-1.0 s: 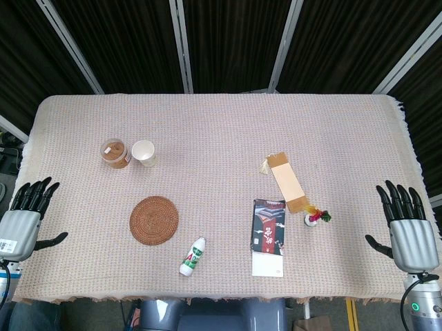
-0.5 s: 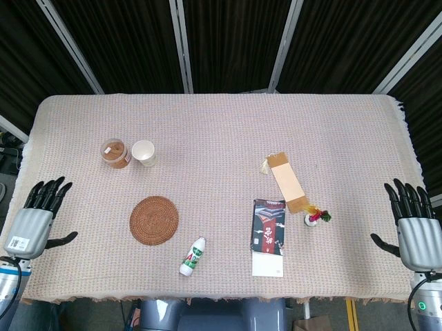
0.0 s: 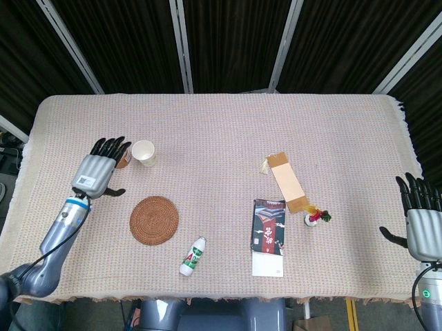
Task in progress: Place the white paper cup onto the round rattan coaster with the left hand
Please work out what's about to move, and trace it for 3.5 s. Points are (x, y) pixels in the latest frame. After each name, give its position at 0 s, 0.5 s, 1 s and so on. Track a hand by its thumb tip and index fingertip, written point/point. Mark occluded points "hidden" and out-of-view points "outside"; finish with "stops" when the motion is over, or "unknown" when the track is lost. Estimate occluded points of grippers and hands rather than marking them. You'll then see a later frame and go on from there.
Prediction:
white paper cup: (144, 153) (144, 153) (145, 154) (153, 158) (157, 183) (151, 215) (149, 215) (146, 216)
left robot hand: (125, 190)/(131, 142) (143, 173)/(147, 129) (150, 169)/(152, 134) (157, 168)/(159, 145) (160, 195)/(166, 171) (150, 227)/(161, 198) (146, 228)/(161, 188) (126, 218)/(132, 169)
right robot hand: (380, 228)/(396, 177) (384, 224)/(402, 174) (386, 222)/(404, 172) (386, 222)/(404, 172) (384, 224)/(402, 174) stops

